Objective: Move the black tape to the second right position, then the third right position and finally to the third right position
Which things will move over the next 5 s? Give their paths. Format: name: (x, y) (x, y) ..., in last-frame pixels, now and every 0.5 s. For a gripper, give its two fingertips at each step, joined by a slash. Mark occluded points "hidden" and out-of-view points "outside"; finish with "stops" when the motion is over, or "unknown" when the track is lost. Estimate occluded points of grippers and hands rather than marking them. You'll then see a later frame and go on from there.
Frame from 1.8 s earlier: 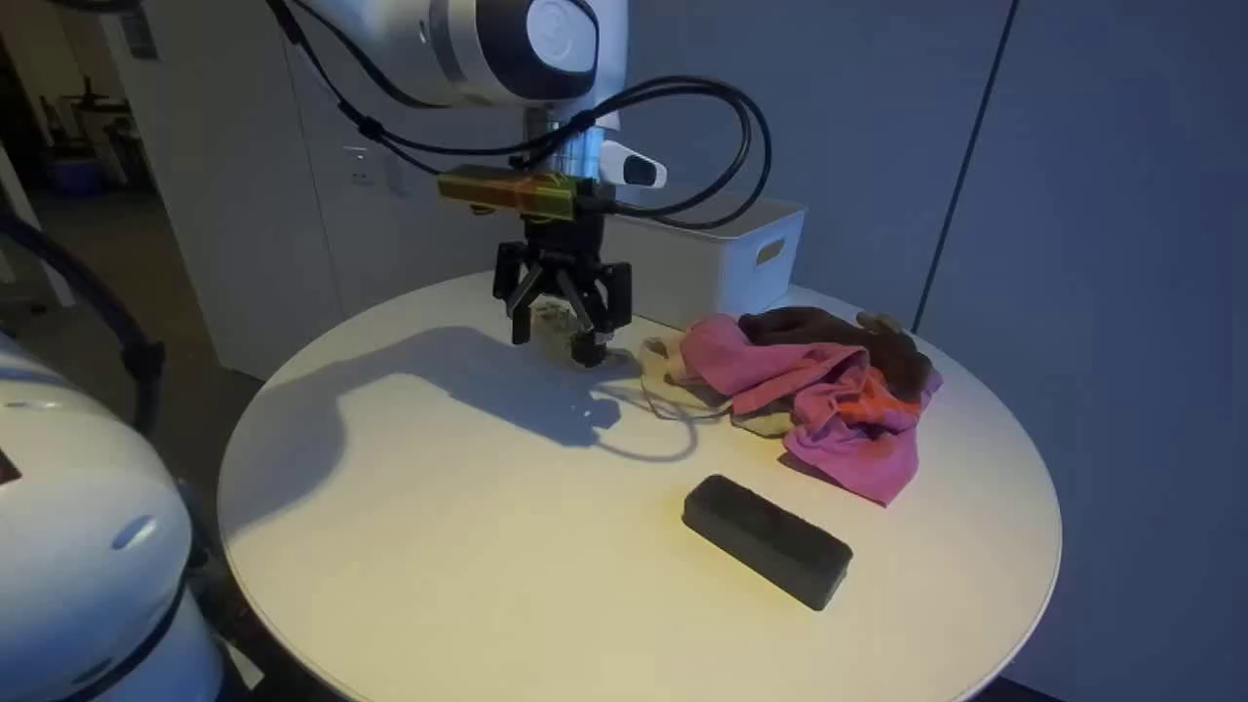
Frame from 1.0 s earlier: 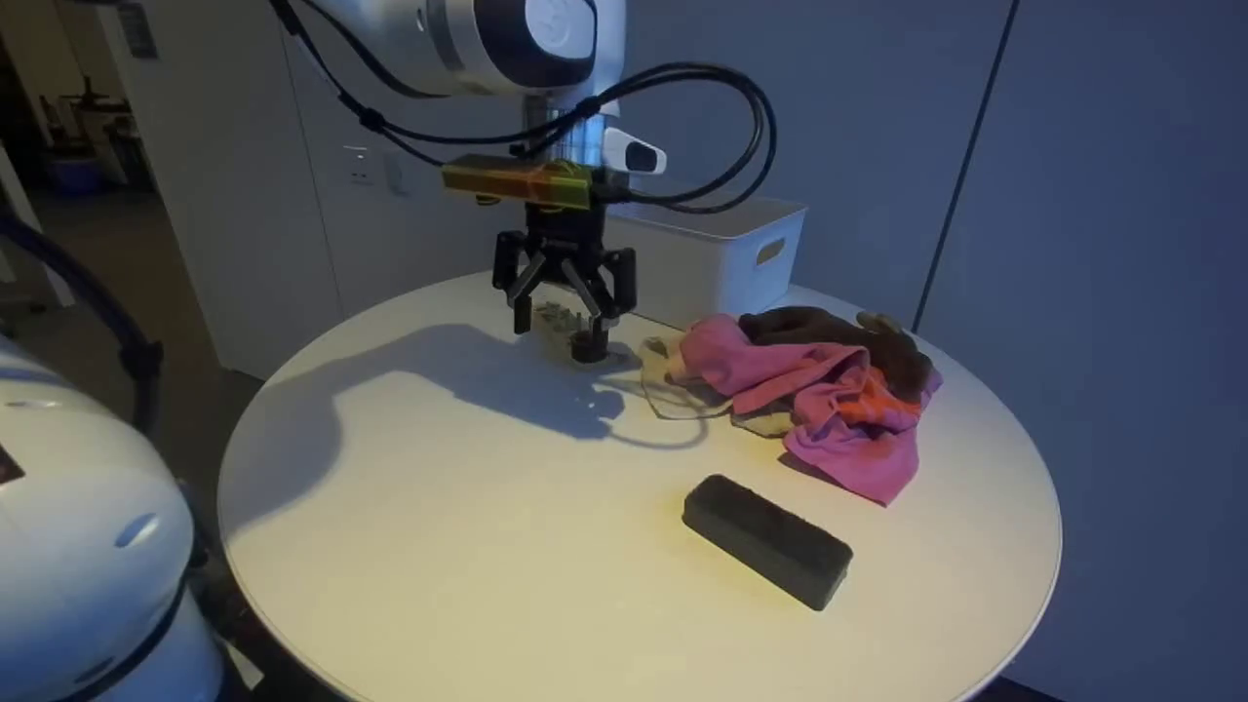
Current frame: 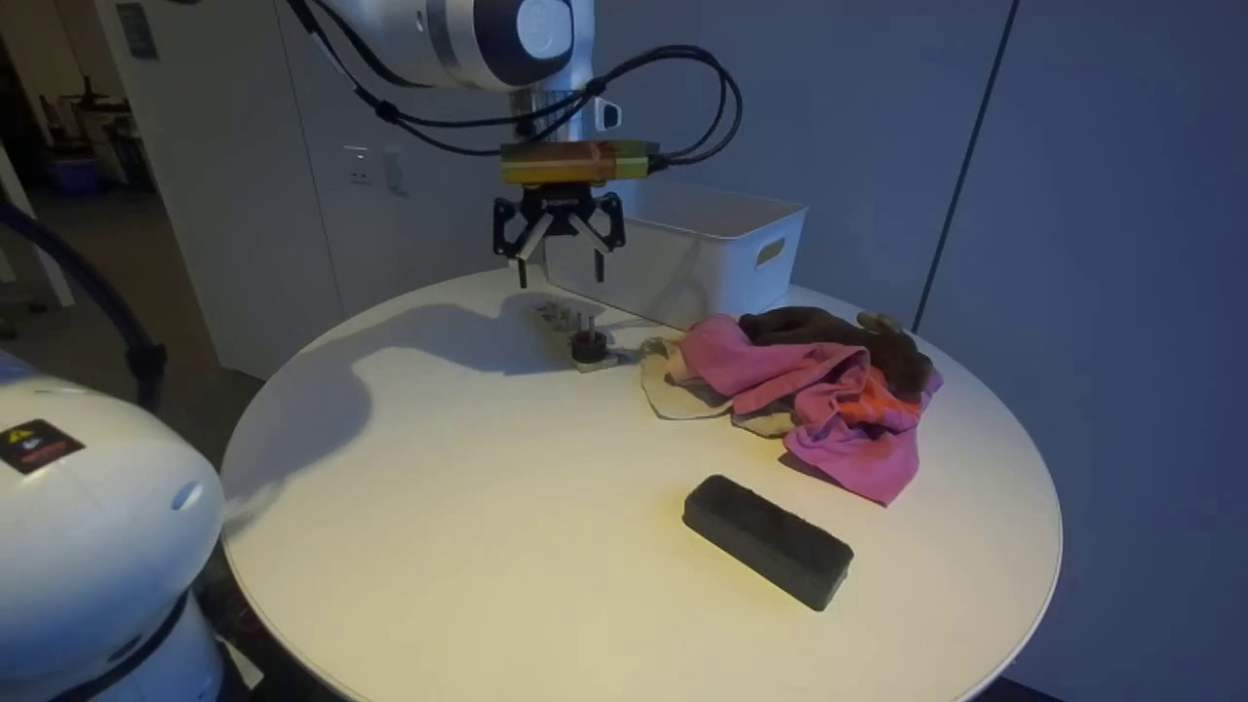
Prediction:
gripper: (597, 280)/(528, 287) (624, 303)/(558, 313) (628, 321)/(565, 332) (630, 324)/(568, 334) (629, 335)/(566, 340) (623, 341)/(561, 346) (613, 363)/(570, 367) (610, 367)/(570, 370) (607, 376)/(561, 377) (613, 375)/(549, 377) (613, 375)/(548, 376)

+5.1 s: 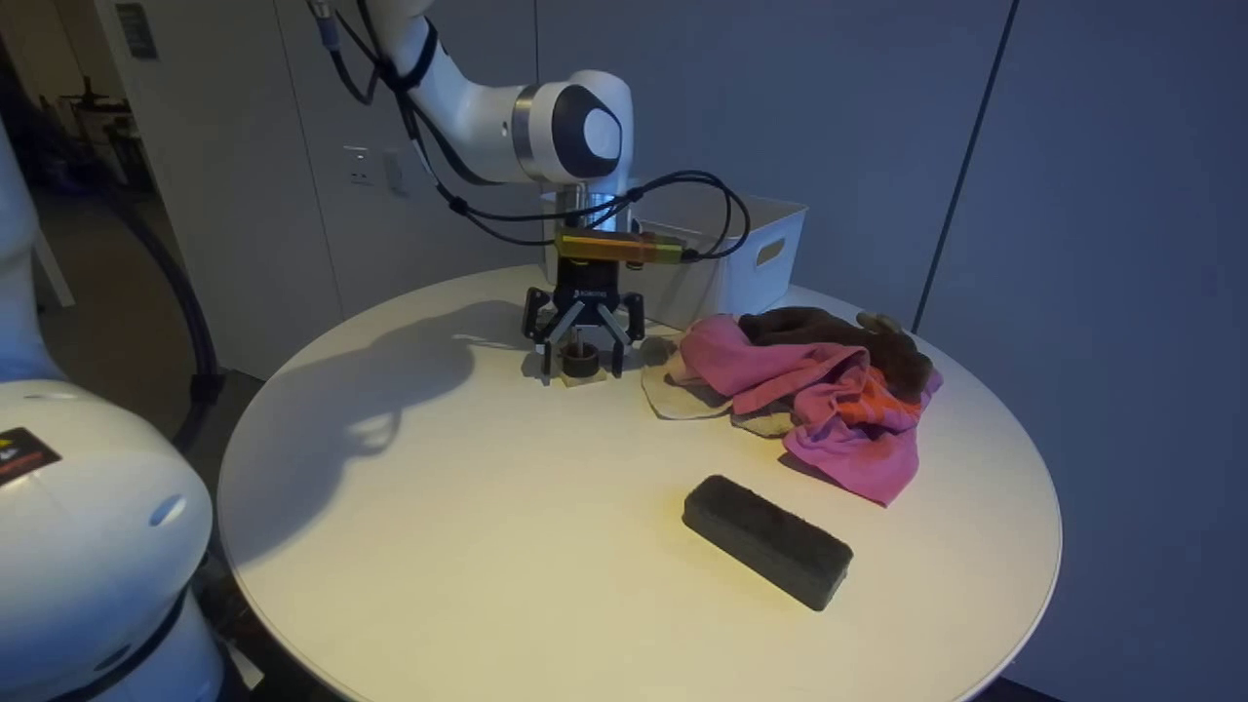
black tape roll: (579, 361) (579, 361) (583, 347) (588, 332) (589, 323) (571, 323) (570, 318) (568, 314) (565, 304) (562, 317) (569, 328)
gripper: (615, 373)/(550, 375) (612, 360)/(558, 363) (603, 362)/(568, 365) (608, 338)/(572, 344) (614, 320)/(579, 333) (588, 324)/(557, 340) (592, 303)/(564, 323) (585, 310)/(561, 332) (577, 290)/(557, 314) (576, 309)/(555, 332) (574, 317)/(555, 339)

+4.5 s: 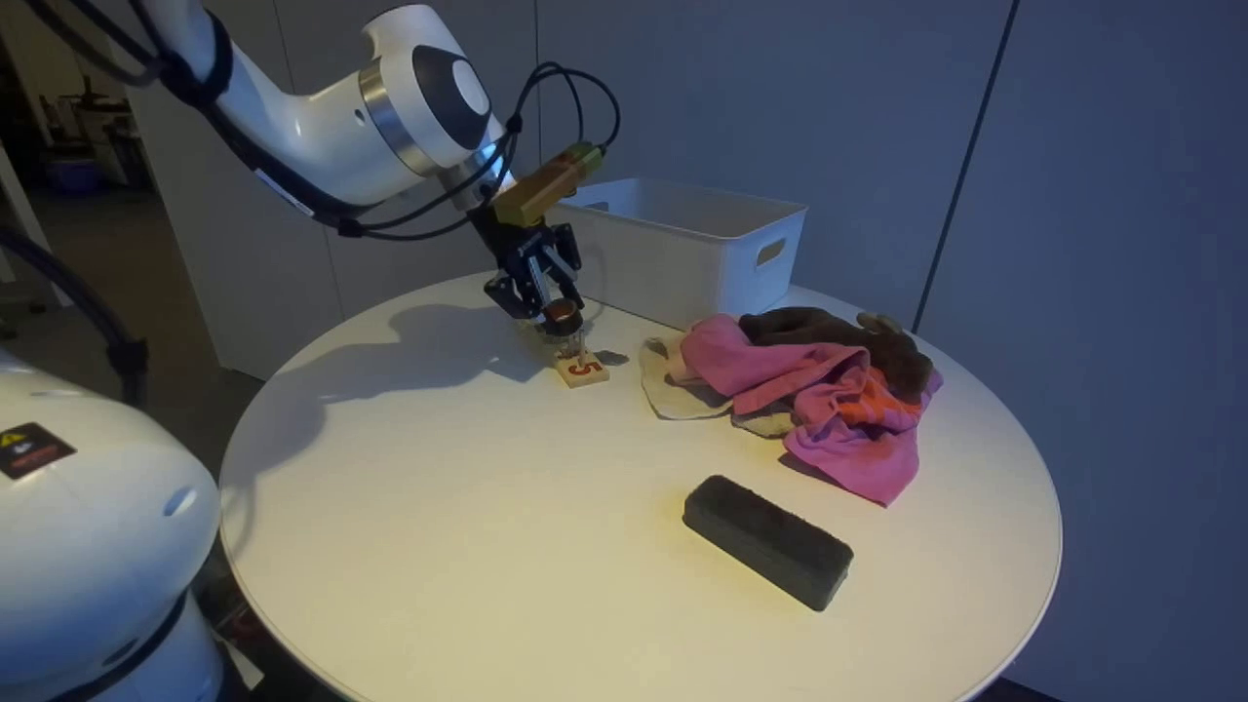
black tape roll: (562, 316) (569, 327) (576, 339) (579, 343) (579, 343) (579, 343) (579, 343) (579, 343) (579, 343) (579, 341) (578, 320)
gripper: (576, 308)/(555, 331) (574, 317)/(555, 339) (580, 316)/(549, 350) (580, 316)/(549, 349) (584, 306)/(546, 345) (578, 300)/(540, 335) (579, 308)/(542, 342) (591, 315)/(552, 347) (595, 322)/(552, 351) (594, 338)/(567, 353) (592, 326)/(567, 340)

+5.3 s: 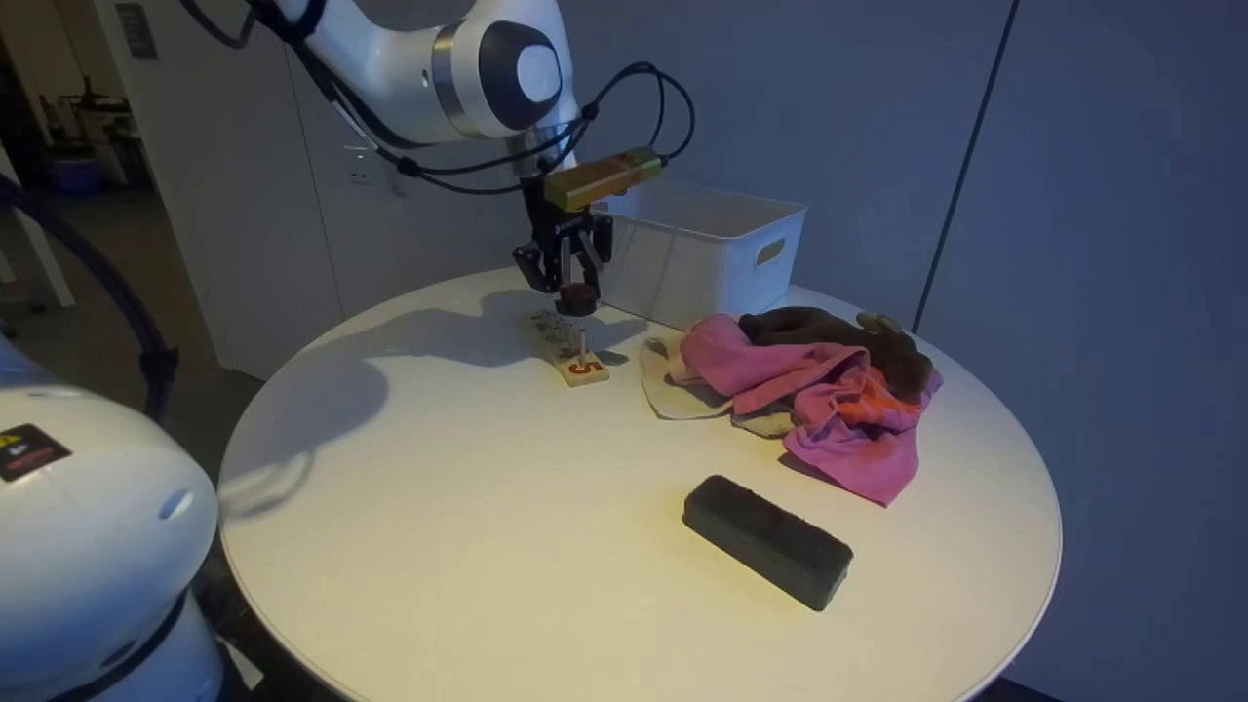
black tape roll: (577, 300) (566, 301) (555, 302) (553, 305) (563, 317) (562, 333) stops
gripper: (592, 298)/(566, 313) (563, 270)/(542, 289) (547, 288)/(530, 306) (564, 300)/(549, 319) (574, 306)/(558, 326) (579, 294)/(551, 327) (580, 286)/(546, 318) (577, 291)/(543, 322) (572, 310)/(538, 338) (576, 323)/(548, 346) (576, 326)/(559, 341)

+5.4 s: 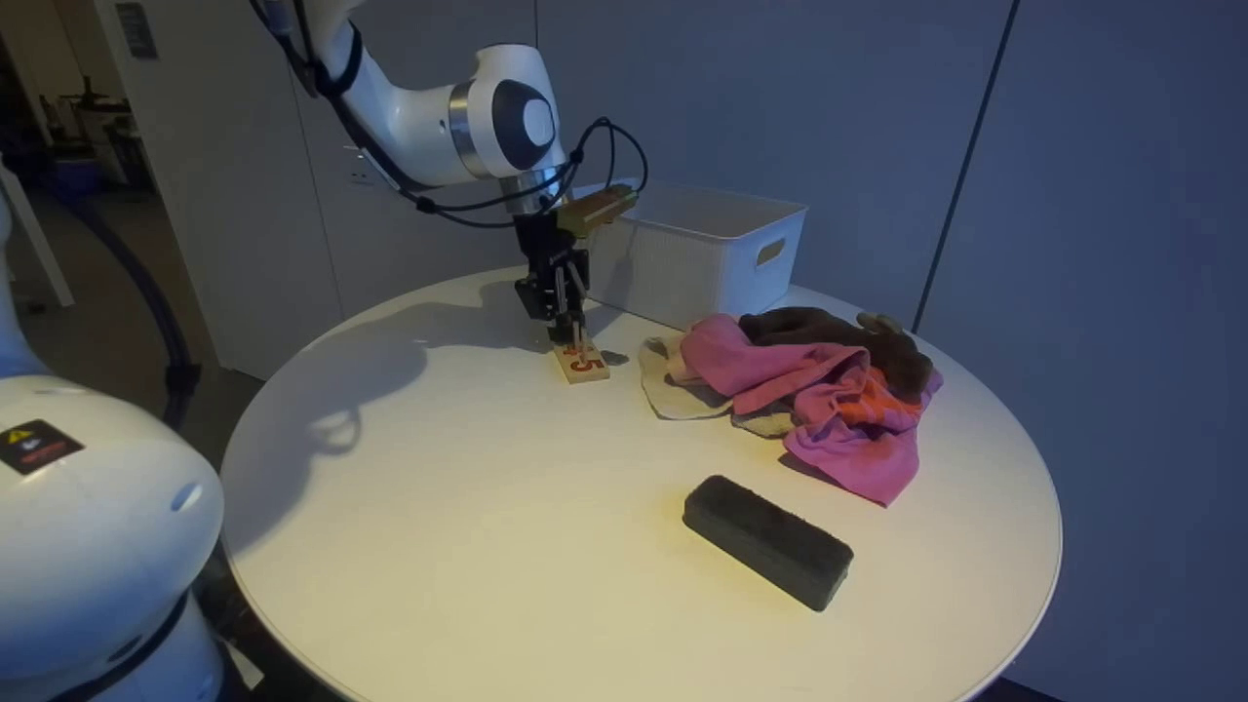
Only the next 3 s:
black tape roll: (565, 328) (564, 298) (555, 294) (556, 305) (562, 316) stops
gripper: (576, 325)/(559, 340) (573, 291)/(560, 309) (557, 289)/(548, 308) (556, 296)/(550, 315) (564, 291)/(551, 324) (567, 285)/(551, 320) (557, 272)/(518, 301)

